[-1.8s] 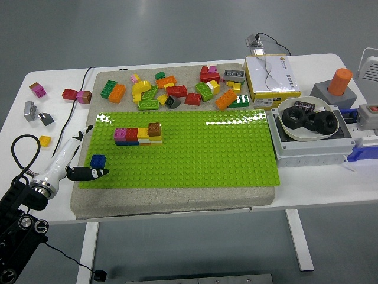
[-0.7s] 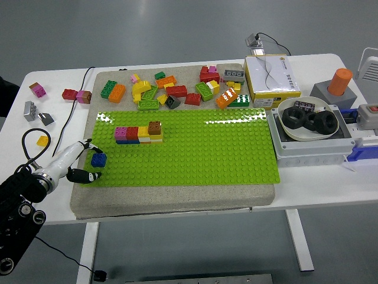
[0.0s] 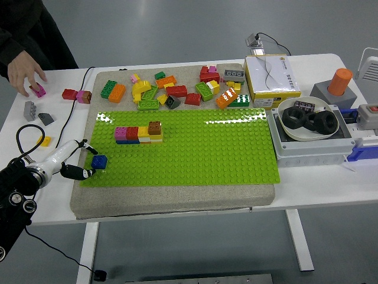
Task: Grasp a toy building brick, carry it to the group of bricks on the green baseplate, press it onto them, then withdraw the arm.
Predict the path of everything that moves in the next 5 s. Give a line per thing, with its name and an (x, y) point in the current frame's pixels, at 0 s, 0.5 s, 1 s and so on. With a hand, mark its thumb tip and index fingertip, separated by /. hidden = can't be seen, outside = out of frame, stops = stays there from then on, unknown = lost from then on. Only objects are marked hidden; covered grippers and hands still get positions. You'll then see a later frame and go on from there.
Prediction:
blue square brick: (99, 162) (100, 160) (108, 134) (128, 121) (132, 126) (134, 124) (137, 120) (142, 126) (144, 128) (142, 128) (141, 128)
pink square brick: (39, 91) (52, 12) (19, 7) (16, 77) (81, 149) (98, 162) stops
brown square brick: (35, 87) hidden hidden (71, 30) hidden hidden (45, 88) stops
white and black robot hand: (95, 170)/(97, 153) (99, 167)/(104, 153) (107, 142)/(111, 128) (127, 129)/(132, 114) (131, 134)/(135, 120) (133, 132)/(137, 117) (136, 129)/(141, 113) (142, 134)/(145, 120) (144, 137)/(147, 122) (142, 135)/(145, 122) (142, 136)/(144, 122)
human hand on the left: (45, 80)/(38, 90) (49, 8)/(59, 18) (15, 2)/(27, 13) (16, 71)/(24, 85) (75, 144)/(84, 155) outside outside outside outside outside outside
human hand on the right: outside (56, 1)/(61, 2) (24, 1)/(28, 5) (57, 26)/(66, 26) outside outside (41, 85)/(51, 88) (35, 65)/(41, 57) outside outside outside

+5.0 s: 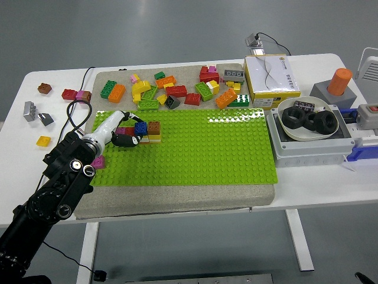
white and black robot hand: (142, 136)/(144, 122) (140, 137)/(142, 119) (138, 137)/(140, 119) (140, 137)/(141, 111) (150, 141)/(144, 121) (151, 144)/(143, 125) (150, 146)/(142, 127) (150, 147)/(142, 127) (150, 147)/(142, 127) (152, 136)/(144, 117) (122, 27)/(94, 0)

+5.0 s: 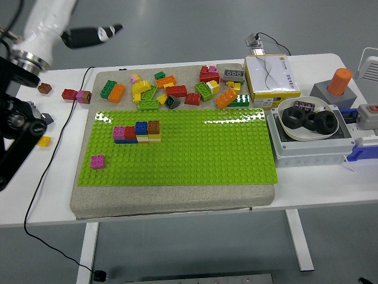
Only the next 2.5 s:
white and black robot hand: (122, 27)/(94, 0) outside outside outside (0, 142)/(0, 121) (64, 133)/(77, 110)

